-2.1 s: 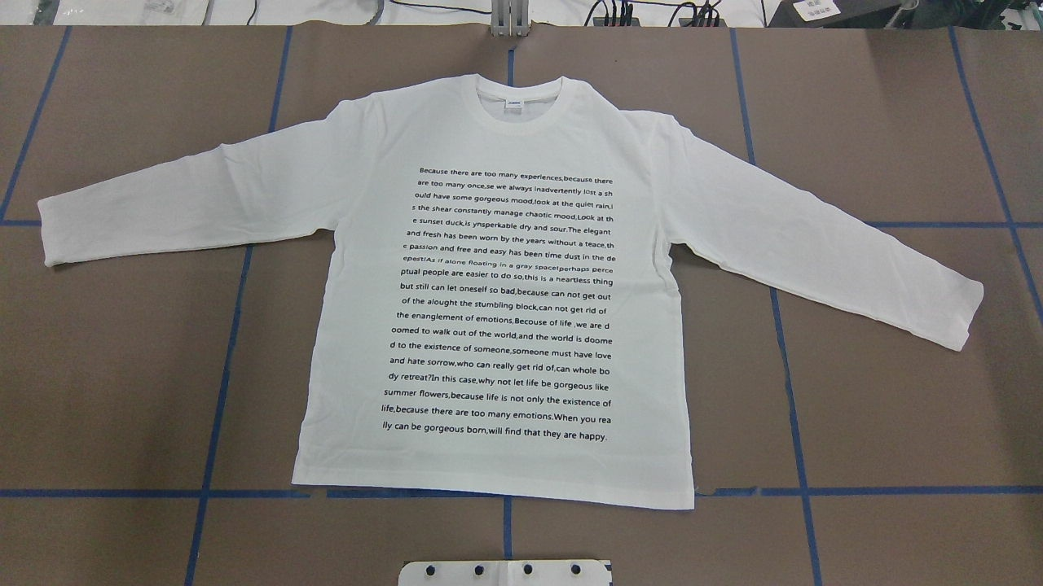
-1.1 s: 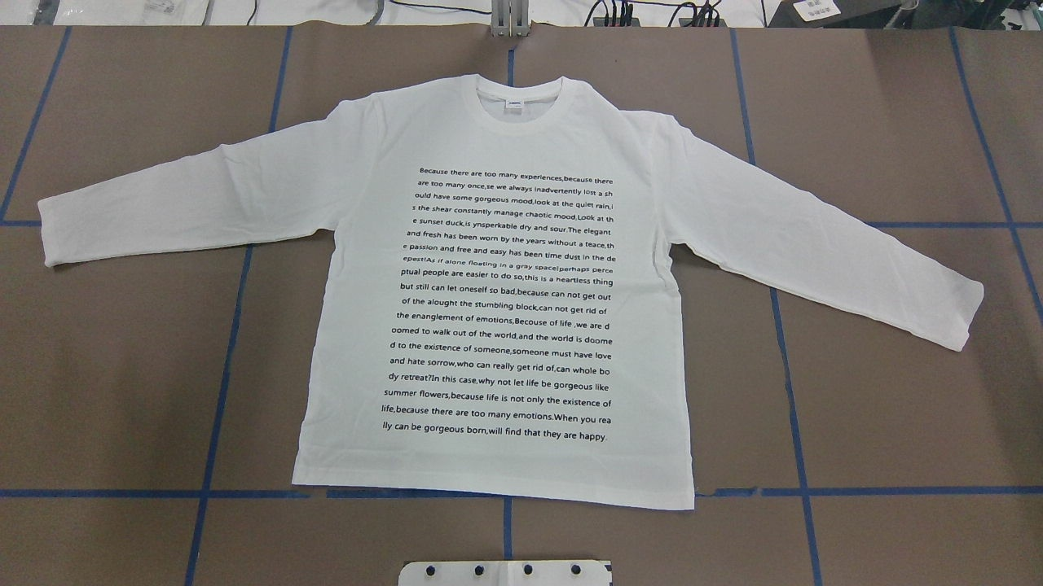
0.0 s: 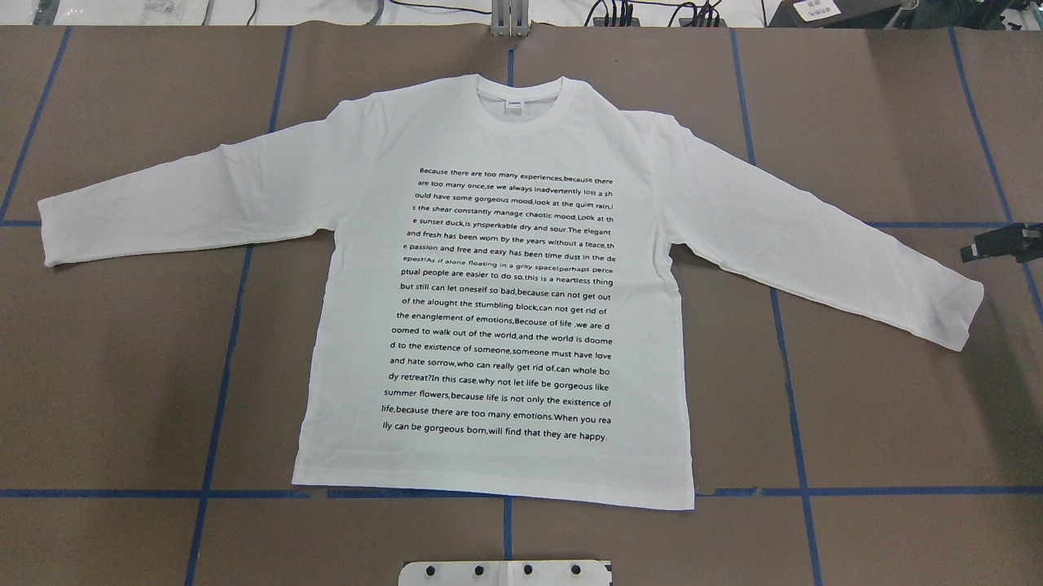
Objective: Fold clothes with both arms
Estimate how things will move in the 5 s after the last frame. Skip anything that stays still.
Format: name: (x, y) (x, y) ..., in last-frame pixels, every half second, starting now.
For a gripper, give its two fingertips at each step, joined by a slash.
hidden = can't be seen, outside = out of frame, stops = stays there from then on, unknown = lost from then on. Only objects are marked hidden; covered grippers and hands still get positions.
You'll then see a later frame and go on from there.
white long-sleeve printed shirt: (507, 277) (507, 277) (507, 277) (507, 277) (507, 277) (503, 276) (489, 275) (468, 277) (459, 279) stops
robot's right gripper: (966, 257)/(1016, 257) (943, 283)/(996, 281) (948, 293)/(998, 292) (954, 296)/(977, 295) (952, 291)/(953, 291) (922, 263)/(923, 263) (794, 190)/(795, 190) (598, 111)/(600, 112) (423, 117)/(425, 117) (381, 179)/(382, 179) (375, 210)/(377, 210)

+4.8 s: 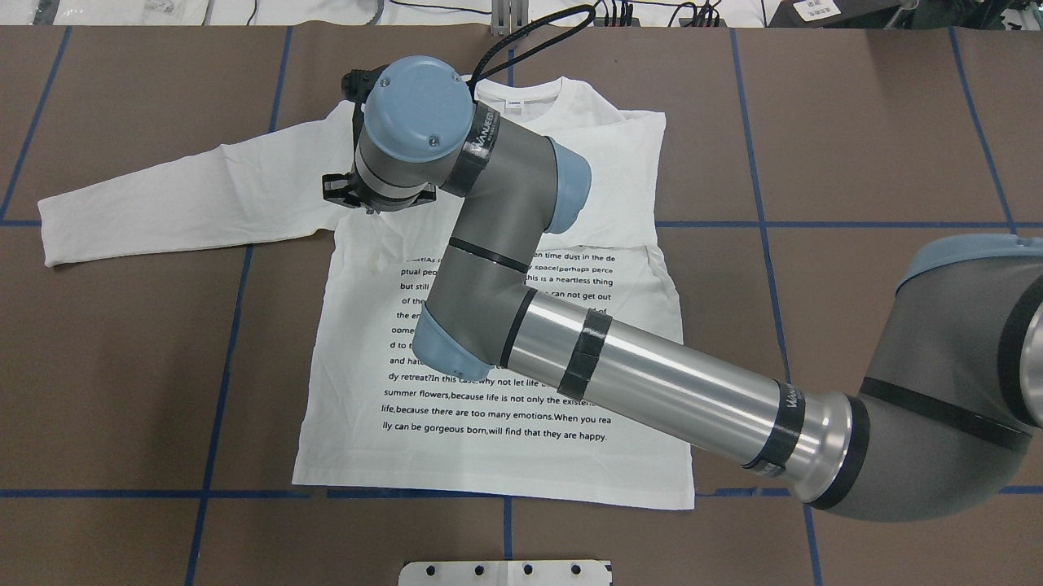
robot's left gripper: outside outside outside outside outside outside/(50, 217) (3, 217)/(60, 218) (10, 215)/(67, 217) (13, 215)/(69, 218) (14, 218)/(69, 220) (21, 222)/(64, 223)
robot's right gripper: (372, 207)/(374, 207) (378, 207)/(380, 207) (346, 191)/(374, 192) (328, 164)/(394, 173) (472, 142)/(538, 148) (692, 148)/(760, 144) (818, 143)/(888, 134) (840, 143)/(910, 134) (840, 142)/(910, 133) (837, 139)/(907, 129) (833, 137)/(902, 128)

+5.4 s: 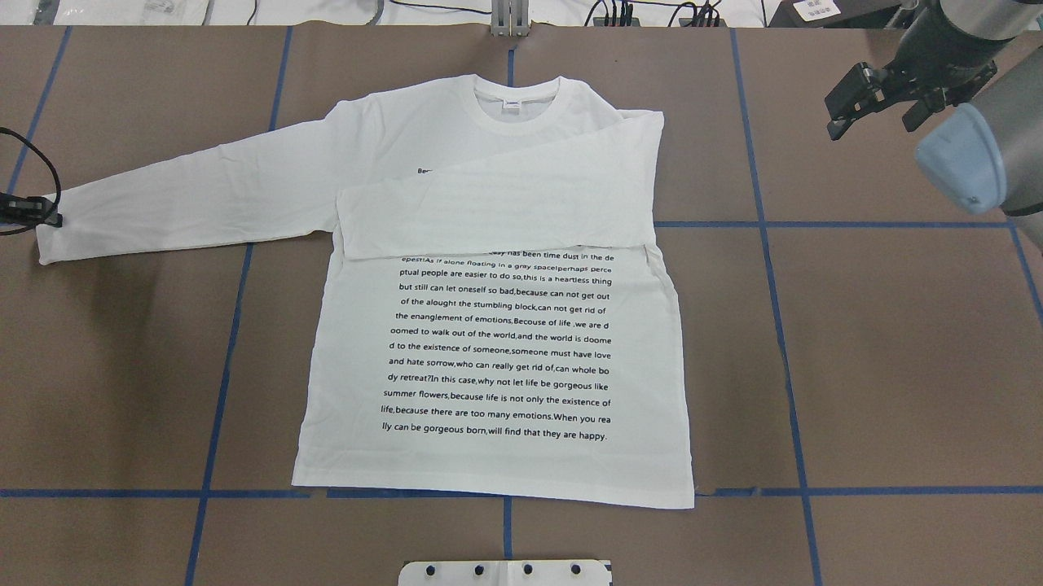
white long-sleeve printed shirt: (456, 280) (456, 280) (457, 280) (463, 282) (473, 284) (490, 290) (501, 297) stops
robot's left gripper: (32, 220)/(61, 221) (50, 216)/(57, 216) (60, 211)/(61, 211) (108, 196)/(109, 196) (237, 158)/(238, 157) (431, 112)/(432, 111) (559, 106)/(560, 105) (588, 128)/(589, 127) (617, 191)/(620, 189) (614, 219)/(653, 191) (552, 220)/(607, 191)
robot's right gripper: (833, 136)/(903, 127) (837, 136)/(907, 128) (842, 134)/(912, 127) (848, 132)/(918, 125) (879, 135)/(949, 128) (943, 161)/(1014, 153) (962, 165)/(1034, 157) (962, 164)/(1034, 157) (959, 162)/(1031, 155) (946, 157)/(1016, 151) (890, 173)/(958, 172)

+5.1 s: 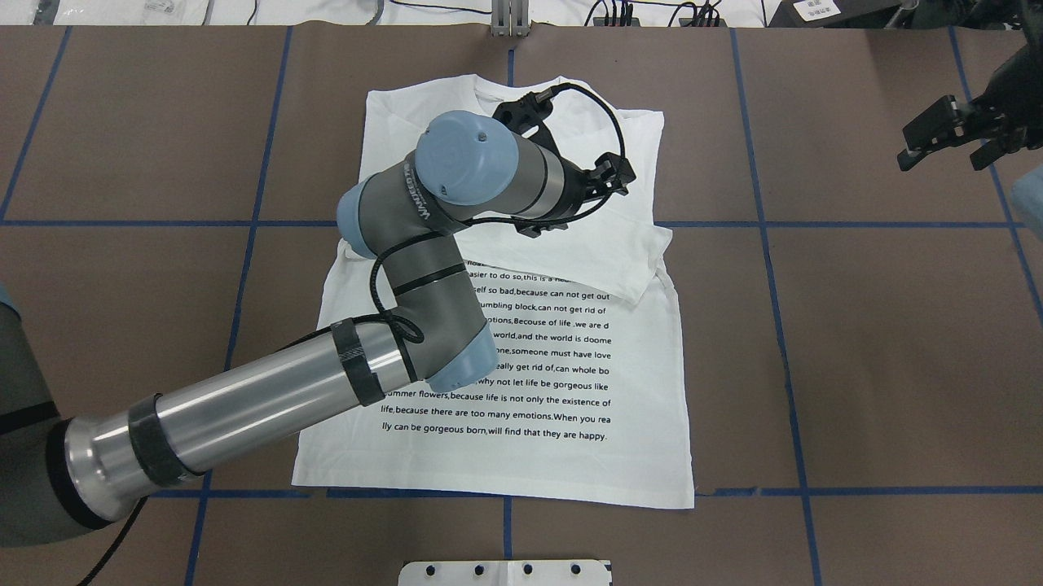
robot's left gripper: (528, 218)/(584, 191) (386, 222)/(444, 208) (261, 265)/(321, 267) (230, 285)/(291, 288) (232, 285)/(292, 288) stops
robot's right gripper: (870, 184)/(936, 185) (776, 270)/(842, 277) (681, 393)/(748, 402) (656, 470)/(722, 477) (654, 495)/(716, 499) (658, 498)/(710, 502) (664, 499)/(704, 502) (668, 495)/(702, 498) (671, 495)/(703, 497) (682, 497)/(690, 497) (685, 491)/(686, 491)

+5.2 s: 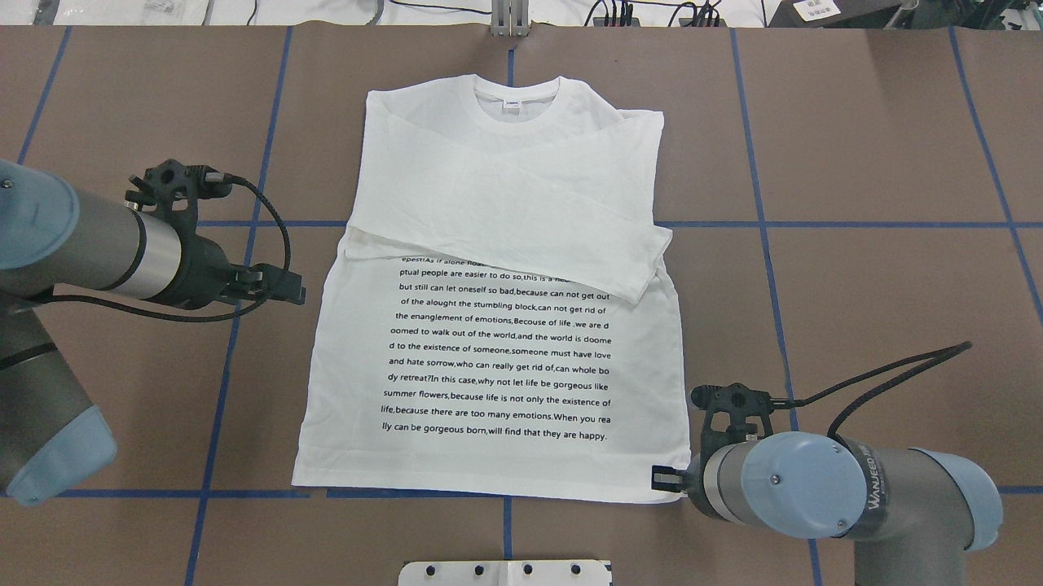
white long-sleeve printed shirt: (502, 300) (502, 300) (502, 298) (502, 298) (502, 297) (502, 296) (502, 296) (502, 296) (502, 296) (504, 325) (506, 365)
robot's left gripper: (241, 295)/(302, 296) (265, 381)/(327, 376) (279, 436)/(339, 430) (276, 453)/(332, 446) (278, 455)/(326, 449) (282, 466)/(324, 460) (287, 469)/(322, 464) (300, 474)/(318, 471) (314, 473)/(316, 473) (305, 483)/(307, 483) (305, 533)/(307, 533)
robot's right gripper: (684, 484)/(685, 484) (682, 465)/(683, 465) (682, 458)/(682, 458) (682, 456)/(683, 456) (685, 453)/(686, 454) (688, 449)/(689, 450) (689, 447)/(690, 447) (691, 446)/(691, 446) (691, 447)/(692, 447) (696, 460)/(697, 460) (732, 540)/(733, 540)

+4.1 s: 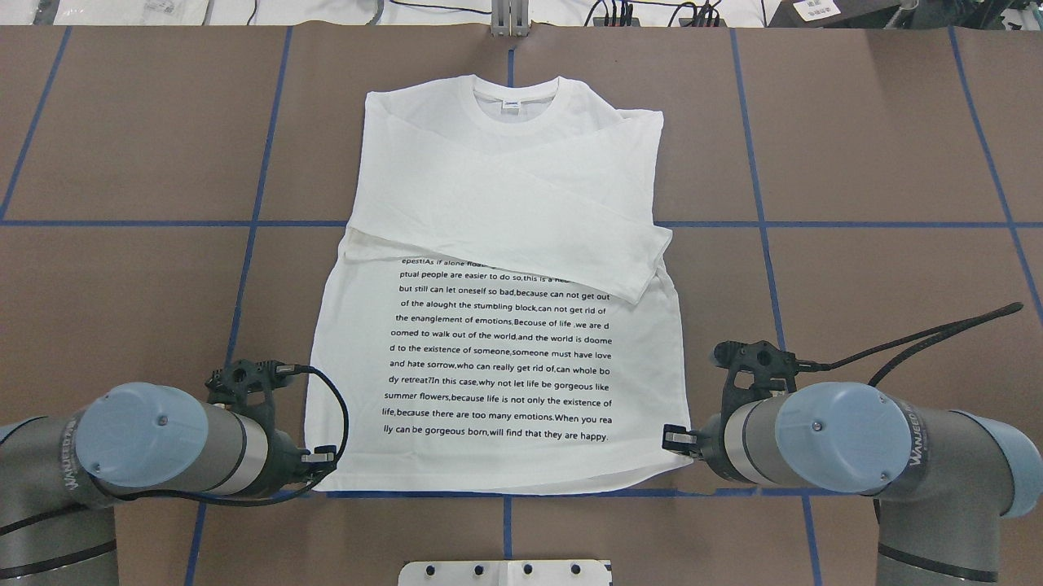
white long-sleeve printed shirt: (502, 296) (504, 336) (507, 375) (507, 395) (508, 375) (504, 324) (501, 292) (498, 279) (497, 273) (500, 269) (499, 263)
robot's left gripper: (315, 473)/(316, 473) (303, 488)/(305, 488) (301, 557)/(303, 557) outside (314, 491)/(316, 491) (308, 335)/(310, 334) (317, 257)/(319, 257) (314, 209)/(315, 208) (311, 205)/(312, 205) (326, 195)/(327, 195) (326, 177)/(327, 176)
robot's right gripper: (690, 449)/(691, 449) (705, 472)/(706, 472) (737, 565)/(738, 565) outside (714, 475)/(715, 476) (698, 334)/(699, 334) (684, 238)/(684, 239) (671, 186)/(672, 187) (670, 158)/(671, 159) (658, 148)/(659, 149) (663, 148)/(664, 148)

